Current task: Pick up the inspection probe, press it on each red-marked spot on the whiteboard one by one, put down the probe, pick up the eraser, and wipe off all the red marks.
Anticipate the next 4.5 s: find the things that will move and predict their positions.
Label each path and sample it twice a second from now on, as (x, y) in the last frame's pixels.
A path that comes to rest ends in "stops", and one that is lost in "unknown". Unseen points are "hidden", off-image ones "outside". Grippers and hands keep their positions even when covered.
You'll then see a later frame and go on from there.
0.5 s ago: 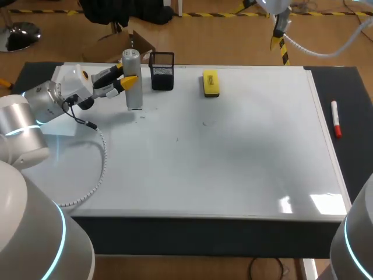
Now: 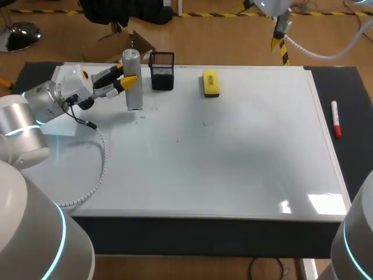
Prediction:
silver inspection probe: (133, 79) (141, 62) (149, 45) (157, 29) (171, 27) (166, 35) (165, 43) (166, 50) (165, 57) (165, 59)
robot's left gripper: (130, 70) (130, 67) (137, 37) (155, 18) (169, 19) (164, 25) (165, 32) (165, 39) (165, 46) (165, 48)

